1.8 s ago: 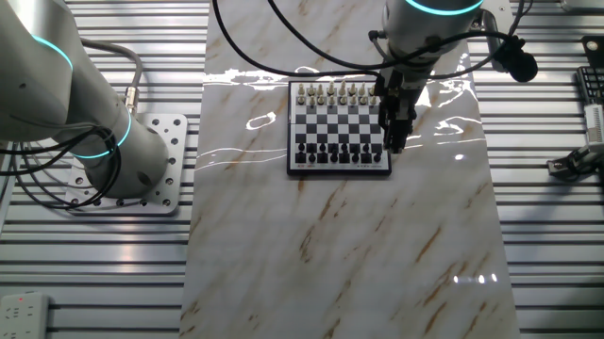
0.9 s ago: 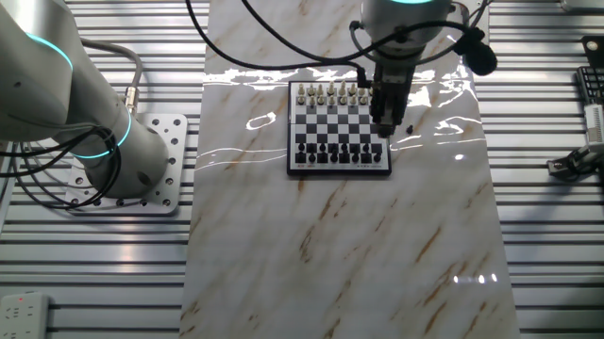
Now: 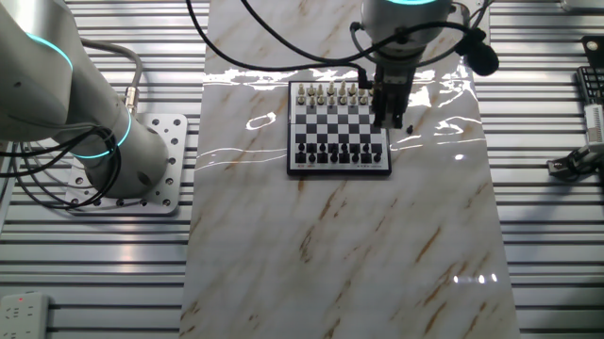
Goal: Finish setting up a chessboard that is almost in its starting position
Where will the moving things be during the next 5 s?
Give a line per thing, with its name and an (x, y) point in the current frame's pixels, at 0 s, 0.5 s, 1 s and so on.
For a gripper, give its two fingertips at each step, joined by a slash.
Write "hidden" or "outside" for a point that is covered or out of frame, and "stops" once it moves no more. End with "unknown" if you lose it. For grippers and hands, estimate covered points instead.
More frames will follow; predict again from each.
gripper: (384, 123)/(384, 123) (384, 122)/(384, 122) (384, 122)/(384, 122) (384, 122)/(384, 122) (400, 119)/(400, 119) (411, 114)/(411, 114) (411, 116)/(411, 116) (408, 118)/(408, 118) (407, 120)/(407, 120) (408, 122)/(408, 122) (412, 121)/(412, 121)

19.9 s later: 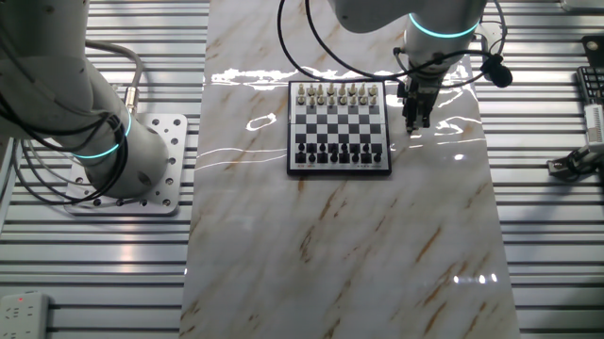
black chess pawn: (410, 128) (409, 128) (409, 127) (407, 127) (403, 127) (398, 128) (393, 130) (388, 132) (385, 134) stops
gripper: (410, 125)/(410, 126) (410, 124)/(410, 125) (409, 123)/(409, 125) (406, 122)/(406, 124) (402, 123)/(402, 125) (398, 123)/(398, 125) (392, 125)/(392, 127) (386, 128)/(386, 130) (384, 131)/(384, 132) stops

